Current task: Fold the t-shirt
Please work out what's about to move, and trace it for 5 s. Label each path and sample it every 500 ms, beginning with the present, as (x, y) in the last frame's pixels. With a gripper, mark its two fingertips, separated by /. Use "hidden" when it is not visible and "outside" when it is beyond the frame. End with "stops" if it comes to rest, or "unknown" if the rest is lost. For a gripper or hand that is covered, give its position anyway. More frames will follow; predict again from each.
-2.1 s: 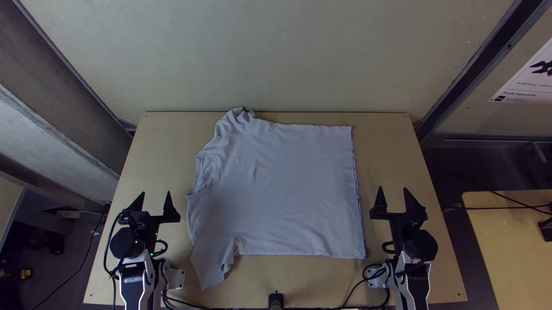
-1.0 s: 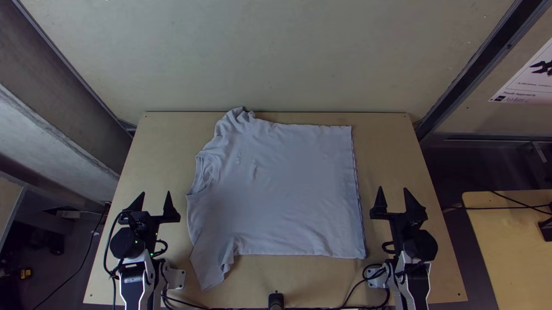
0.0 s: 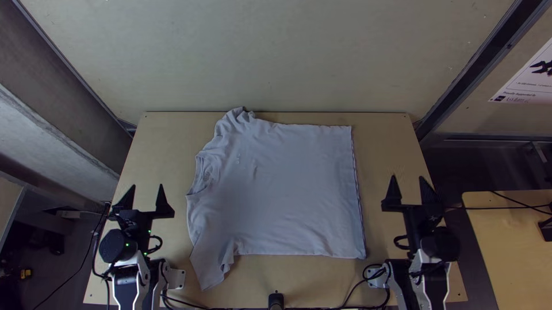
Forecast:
robot's left gripper: (136, 184)/(165, 184) (118, 138)/(152, 139) (123, 84)/(156, 87) (147, 72)/(175, 72) (187, 89)/(210, 88) (203, 110)/(222, 109) (209, 120)/(228, 120) (212, 120)/(230, 121) (213, 118)/(231, 119) (213, 118)/(232, 119) (208, 106)/(228, 109)
robot's right gripper: (391, 173)/(420, 175) (406, 133)/(438, 135) (402, 85)/(435, 88) (382, 73)/(410, 77) (363, 87)/(386, 94) (350, 101)/(371, 108) (349, 105)/(369, 112) (347, 113)/(366, 120) (344, 121)/(362, 128) (338, 123)/(356, 130) (337, 119)/(355, 125)

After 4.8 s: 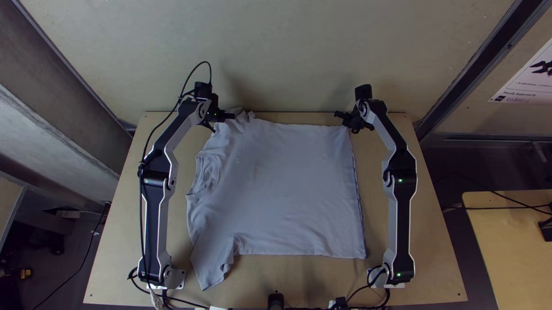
robot's left gripper: (212, 114)/(231, 116) (202, 101)/(222, 105) (213, 111)/(213, 111) (206, 115)/(206, 115) (201, 126)/(201, 126) (197, 140)/(197, 140) (199, 149)/(199, 149) (199, 166)/(199, 166) (184, 170)/(205, 171) (178, 174)/(201, 176) (186, 217)/(209, 224)
robot's right gripper: (337, 121)/(355, 128) (337, 114)/(355, 121) (338, 110)/(357, 116) (340, 115)/(359, 121) (341, 122)/(360, 128) (341, 135)/(362, 139) (345, 145)/(366, 150) (343, 158)/(364, 162) (345, 166)/(366, 170) (356, 169)/(381, 174) (356, 184)/(382, 189)

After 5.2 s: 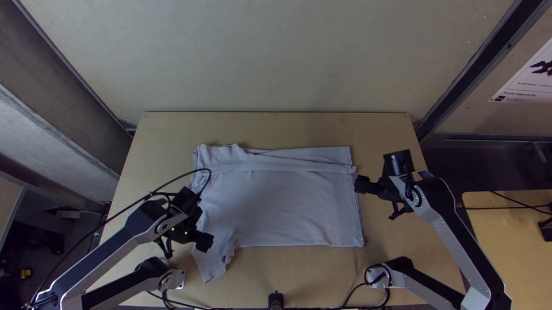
light grey t-shirt: (270, 201) (270, 201) (270, 201) (270, 201) (271, 200) (270, 198) (270, 189) (270, 180) (270, 175) (270, 171) (270, 170)
robot's left gripper: (187, 236)/(210, 245) (182, 248)/(204, 257) (185, 247)/(207, 256) (189, 243)/(211, 253) (188, 235)/(210, 243) (183, 220)/(206, 227) (173, 216)/(192, 220) (183, 193)/(187, 193) (189, 176)/(189, 176) (193, 162)/(193, 162) (191, 158)/(211, 160)
robot's right gripper: (356, 184)/(381, 190) (352, 193)/(376, 199) (349, 212)/(374, 216) (348, 234)/(373, 237) (344, 242)/(369, 246) (345, 233)/(369, 237) (348, 219)/(373, 224) (346, 192)/(370, 197) (340, 171)/(363, 176) (339, 159)/(361, 164) (338, 154)/(359, 158)

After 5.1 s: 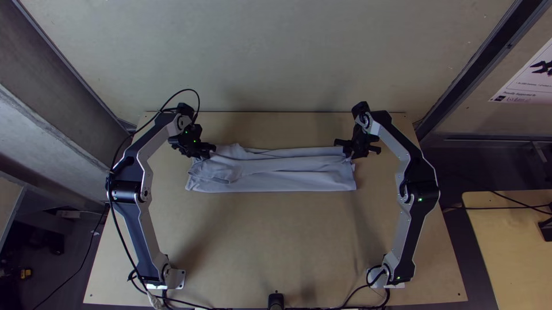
light grey t-shirt: (270, 170) (270, 170) (270, 170) (270, 170) (271, 170) (273, 170) (246, 169) (218, 168) (190, 167) (202, 168) (214, 170)
robot's left gripper: (192, 157)/(211, 158) (180, 146)/(201, 145) (175, 155)/(190, 148) (184, 169)/(195, 162) (201, 171)/(212, 165) (214, 171)/(231, 167) (193, 176)/(213, 173) (132, 159)/(155, 157) (123, 151)/(150, 155) (158, 141)/(183, 152) (199, 147)/(221, 160)
robot's right gripper: (339, 155)/(360, 159) (351, 141)/(374, 145) (372, 123)/(397, 130) (377, 123)/(403, 130) (375, 128)/(401, 135) (375, 137)/(400, 143) (369, 146)/(394, 152) (369, 151)/(394, 158) (371, 149)/(396, 156) (377, 152)/(402, 160) (384, 155)/(408, 164)

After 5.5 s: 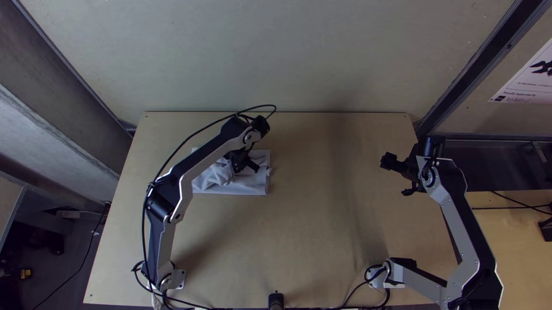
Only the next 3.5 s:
robot's left gripper: (222, 157)/(242, 170) (277, 166)/(298, 169) (268, 157)/(289, 160) (209, 109)/(235, 115) (145, 106)/(179, 108) (109, 146)/(147, 146) (120, 175)/(156, 175) (143, 187)/(172, 187)
robot's right gripper: (385, 159)/(410, 169) (382, 163)/(406, 172) (383, 159)/(407, 168) (415, 111)/(448, 117) (459, 116)/(505, 123) (441, 160)/(486, 162) (418, 176)/(458, 177) (373, 183)/(401, 182)

